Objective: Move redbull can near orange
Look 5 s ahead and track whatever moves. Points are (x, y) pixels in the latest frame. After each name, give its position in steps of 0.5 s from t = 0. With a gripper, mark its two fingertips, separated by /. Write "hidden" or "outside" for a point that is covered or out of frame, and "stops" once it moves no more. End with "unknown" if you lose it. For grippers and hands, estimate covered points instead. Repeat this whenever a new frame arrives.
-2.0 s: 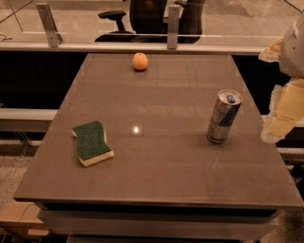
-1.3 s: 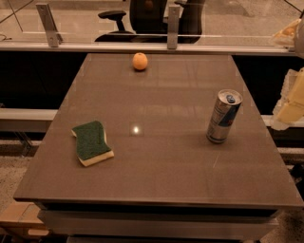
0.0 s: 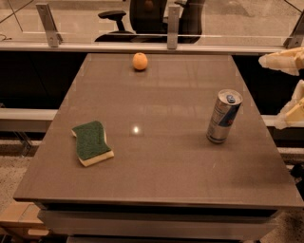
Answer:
robot gripper: (260, 61)/(277, 125) (257, 66)/(271, 128) (257, 64)/(271, 127) (257, 69)/(269, 133) (252, 77)/(260, 141) (242, 84)/(247, 144) (232, 87)/(236, 144) (222, 89)/(226, 142) (211, 94)/(216, 137) (200, 98)/(205, 133) (196, 100)/(200, 127)

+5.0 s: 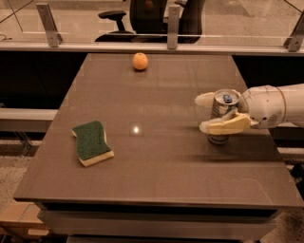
Red Bull can: (223, 116) (224, 106) (219, 92) (211, 75) (199, 64) (197, 64) (195, 64) (197, 52) (200, 40) (199, 31) (192, 29)
robot gripper: (196, 100)/(200, 127) (197, 91)/(201, 117) (193, 77)/(195, 100) (186, 61)/(186, 80) (176, 50)/(173, 65) (175, 50)/(171, 65) (175, 50)/(170, 65) (179, 38)/(173, 52) (183, 25)/(176, 39) (184, 17)/(176, 29) (179, 15)/(171, 27)

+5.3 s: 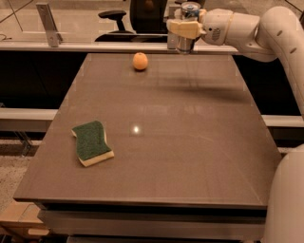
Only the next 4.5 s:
Red Bull can: (188, 28) (181, 31) (176, 35) (172, 38) (171, 42) (167, 46) (165, 48) (165, 49) stops
robot gripper: (175, 14)/(167, 25) (170, 17)/(162, 27) (166, 20)/(157, 30) (163, 24)/(154, 34) (161, 28)/(153, 38) (158, 33)/(149, 42) (156, 35)/(148, 44) (156, 36)/(148, 45) stops

